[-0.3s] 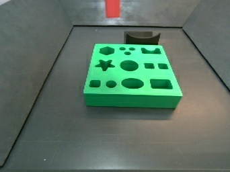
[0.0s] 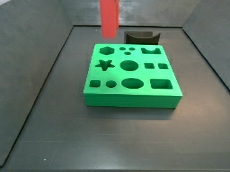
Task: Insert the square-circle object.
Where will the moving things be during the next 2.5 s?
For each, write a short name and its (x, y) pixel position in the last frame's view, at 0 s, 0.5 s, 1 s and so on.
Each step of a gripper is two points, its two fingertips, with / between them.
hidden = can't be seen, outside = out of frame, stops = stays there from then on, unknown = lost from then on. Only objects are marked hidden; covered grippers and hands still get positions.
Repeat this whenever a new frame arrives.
red square-circle peg: (109, 11) (108, 31) (106, 51) (105, 60) (104, 64) (101, 65)
robot gripper: outside outside (107, 56)/(101, 50) (104, 62)/(102, 55) (99, 67)/(101, 59) (94, 68)/(98, 60)

